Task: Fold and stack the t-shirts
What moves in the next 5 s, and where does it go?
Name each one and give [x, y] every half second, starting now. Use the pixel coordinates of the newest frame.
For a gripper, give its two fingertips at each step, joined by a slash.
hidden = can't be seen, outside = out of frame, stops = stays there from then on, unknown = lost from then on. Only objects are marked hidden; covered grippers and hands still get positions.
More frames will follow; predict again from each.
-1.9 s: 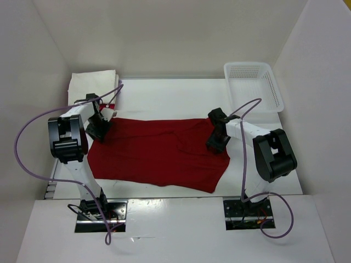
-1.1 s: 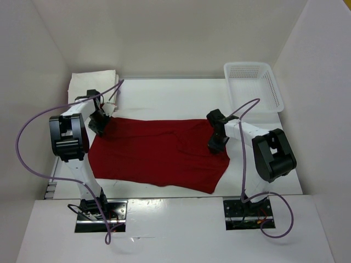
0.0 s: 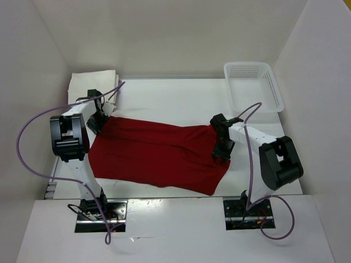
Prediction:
dark red t-shirt: [159, 154] [159, 154] [159, 154] [160, 151] [162, 144] stops
robot's left gripper: [97, 134]/[97, 134] [89, 112]/[99, 117] [98, 116]/[108, 120] [106, 119]/[106, 119] [103, 122]/[103, 122] [95, 116]/[104, 116] [98, 130]/[104, 130] [100, 129]/[100, 129] [98, 117]/[98, 117] [91, 118]/[101, 119] [91, 128]/[100, 130]
robot's right gripper: [216, 162]/[220, 164] [214, 125]/[220, 128] [213, 124]/[219, 127] [221, 123]/[221, 123] [216, 107]/[216, 107] [205, 94]/[215, 96] [210, 116]/[220, 116] [209, 129]/[219, 131] [209, 135]/[219, 137] stops

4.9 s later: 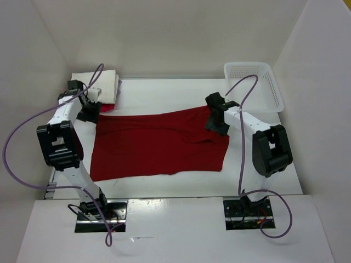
robot's left gripper: [87, 121]/[98, 123] [94, 133]/[105, 135] [102, 132]/[104, 133] [103, 133]/[103, 133] [99, 131]/[99, 131] [99, 134]/[100, 134] [92, 133]/[101, 137] [107, 120]/[115, 124] [108, 127]/[115, 131] [105, 122]/[118, 128] [86, 140]/[102, 149]
robot's right gripper: [211, 131]/[221, 135] [208, 136]/[218, 140] [210, 136]/[220, 140] [214, 138]/[216, 139] [221, 137]/[221, 137] [223, 142]/[225, 142] [221, 133]/[223, 134] [205, 118]/[205, 118] [203, 108]/[203, 108] [204, 99]/[211, 100] [206, 131]/[218, 134]

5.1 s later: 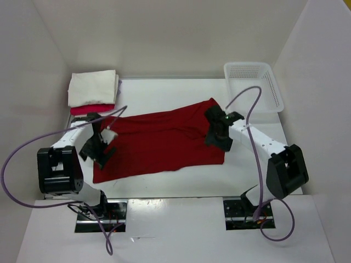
dark red t-shirt: [159, 141] [160, 140] [161, 140] [162, 131] [161, 131] [161, 130] [160, 129] [158, 127] stops
robot's left gripper: [86, 161]/[101, 169] [89, 168]/[100, 176] [98, 168]/[98, 168] [102, 143]/[102, 143] [104, 145]/[104, 145] [104, 146]/[104, 146] [103, 146]/[104, 146] [103, 146]/[104, 147] [103, 147]/[104, 147] stops
robot's right gripper: [209, 146]/[222, 150] [210, 154]/[223, 163] [216, 163]/[216, 163] [208, 125]/[208, 125] [207, 120]/[215, 124] [207, 148]/[210, 149] [203, 135]/[203, 135] [201, 128]/[201, 128] [193, 131]/[198, 133] [182, 141]/[191, 145] [180, 136]/[188, 140]

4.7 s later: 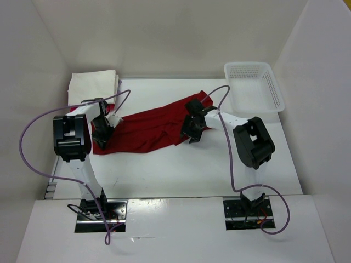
dark red t-shirt: [157, 127] [157, 127] [158, 127] [161, 130] [165, 133] [166, 135] [166, 135] [166, 135] [164, 135] [162, 135] [161, 135]
robot's left gripper: [103, 149]/[103, 150] [103, 150]/[103, 150] [103, 150]/[103, 150] [102, 150]/[103, 150] [102, 151]/[103, 151] [102, 151]/[103, 152] [101, 155]/[102, 155] [96, 157]/[98, 158] [94, 149]/[99, 152] [103, 154]/[102, 167] [105, 158]/[103, 167]
robot's right gripper: [180, 138]/[189, 142] [180, 137]/[187, 141] [187, 141]/[187, 141] [195, 159]/[196, 159] [196, 154]/[206, 158] [209, 165]/[219, 172] [212, 166]/[212, 166] [216, 159]/[216, 159] [204, 137]/[204, 137] [205, 141]/[205, 141] [210, 138]/[210, 138]

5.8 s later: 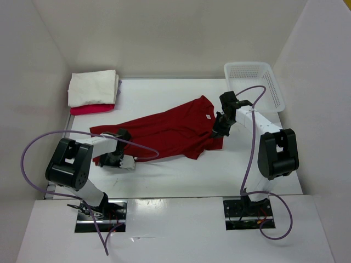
dark red t-shirt: [160, 133] [160, 133] [161, 131] [162, 129] [160, 132] [158, 137] [156, 140] [156, 137] [157, 132] [159, 131] [160, 131]
robot's left gripper: [99, 165]/[99, 165] [100, 163]/[100, 163] [91, 154]/[91, 154] [95, 153]/[95, 153] [91, 162]/[91, 162] [87, 169]/[87, 169] [96, 172]/[96, 172] [105, 162]/[105, 162] [91, 157]/[91, 157] [91, 146]/[91, 146] [92, 144]/[92, 144]
robot's right gripper: [211, 138]/[211, 138] [211, 138]/[211, 138] [208, 121]/[208, 121] [204, 115]/[204, 115] [211, 139]/[211, 139] [212, 152]/[212, 152] [212, 150]/[212, 150] [207, 122]/[207, 122] [201, 109]/[201, 109] [201, 115]/[201, 115] [210, 136]/[210, 136]

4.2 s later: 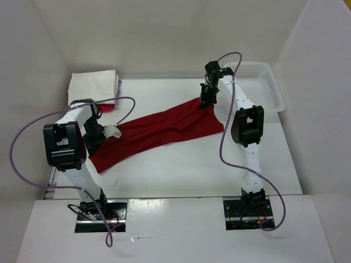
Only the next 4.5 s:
dark red t-shirt: [157, 131] [159, 131] [161, 131] [161, 131] [161, 131] [161, 131] [161, 131] [161, 131] [156, 131] [147, 132]
white plastic basket: [254, 88] [254, 88] [254, 88] [254, 88] [254, 88] [254, 88] [254, 88] [254, 88] [249, 88] [242, 88]
robot's left gripper: [92, 156]/[92, 156] [90, 142]/[90, 142] [96, 151]/[96, 151] [94, 166]/[94, 166] [96, 153]/[96, 153] [96, 144]/[96, 144] [90, 135]/[93, 138] [90, 123]/[98, 129] [98, 123]/[105, 127] [96, 141]/[96, 141]
robot's right gripper: [201, 109]/[201, 109] [201, 114]/[201, 114] [215, 146]/[215, 146] [214, 159]/[214, 159] [208, 121]/[208, 121] [204, 114]/[204, 114] [201, 106]/[209, 107] [215, 129]/[224, 132] [218, 131]/[221, 133] [208, 124]/[208, 124]

